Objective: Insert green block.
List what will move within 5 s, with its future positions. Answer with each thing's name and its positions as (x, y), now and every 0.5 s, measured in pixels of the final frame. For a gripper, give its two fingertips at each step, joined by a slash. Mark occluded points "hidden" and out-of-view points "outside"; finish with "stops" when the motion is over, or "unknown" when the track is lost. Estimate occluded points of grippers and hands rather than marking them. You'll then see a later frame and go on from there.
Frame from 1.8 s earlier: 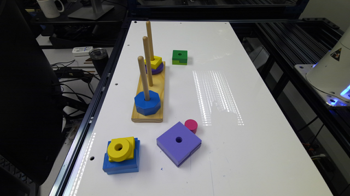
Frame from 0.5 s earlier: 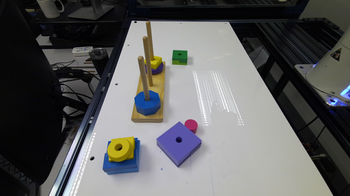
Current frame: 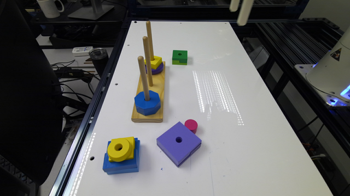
white robot gripper: (241, 24)/(233, 11) (210, 40)/(206, 25) (188, 50)/(186, 36) (185, 51)/(184, 37) (183, 52)/(182, 38) (184, 52)/(183, 39) (183, 59)/(182, 45) (181, 63)/(180, 50) (179, 67)/(178, 55) stops

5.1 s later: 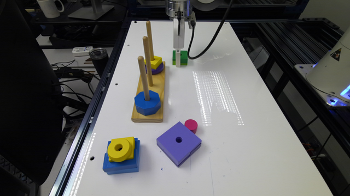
green square block: (180, 58) (180, 58) (180, 58) (180, 58) (180, 56) (180, 51) (180, 40) (181, 25) (183, 10) (184, 1) (184, 0)
white robot gripper: (178, 66)/(178, 57) (178, 66)/(178, 57) (178, 66)/(178, 57) (178, 66)/(178, 57) (178, 64)/(178, 55) (177, 59)/(177, 50) (178, 49)/(178, 40) (179, 34)/(179, 26) (181, 20)/(181, 12) (181, 8)/(181, 2) (181, 3)/(181, 0)

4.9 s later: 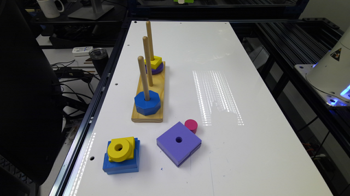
green square block: (184, 0) (184, 0) (184, 0) (183, 0) (182, 0) (180, 3) (178, 11) (172, 23) (166, 35) (164, 39) (162, 43)
white robot gripper: (181, 3)/(181, 0) (181, 3)/(181, 0) (181, 3)/(181, 0) (180, 5)/(180, 1) (179, 8)/(179, 1) (177, 13)/(178, 4) (174, 23)/(175, 14) (168, 38)/(170, 26) (161, 51)/(164, 37) (159, 55)/(162, 41) (157, 59)/(160, 45)

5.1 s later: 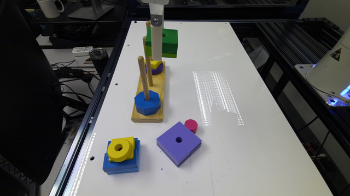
green square block: (162, 43) (162, 44) (162, 44) (162, 43) (160, 40) (157, 38) (156, 41) (156, 42) (155, 42) (152, 41) (142, 43)
white robot gripper: (157, 59)/(160, 45) (157, 60)/(160, 45) (157, 60)/(161, 46) (157, 59)/(160, 44) (155, 56)/(158, 42) (152, 53)/(156, 40) (152, 56)/(156, 42) (151, 58)/(155, 44) (150, 58)/(154, 44) (147, 57)/(152, 43) (136, 58)/(142, 44)

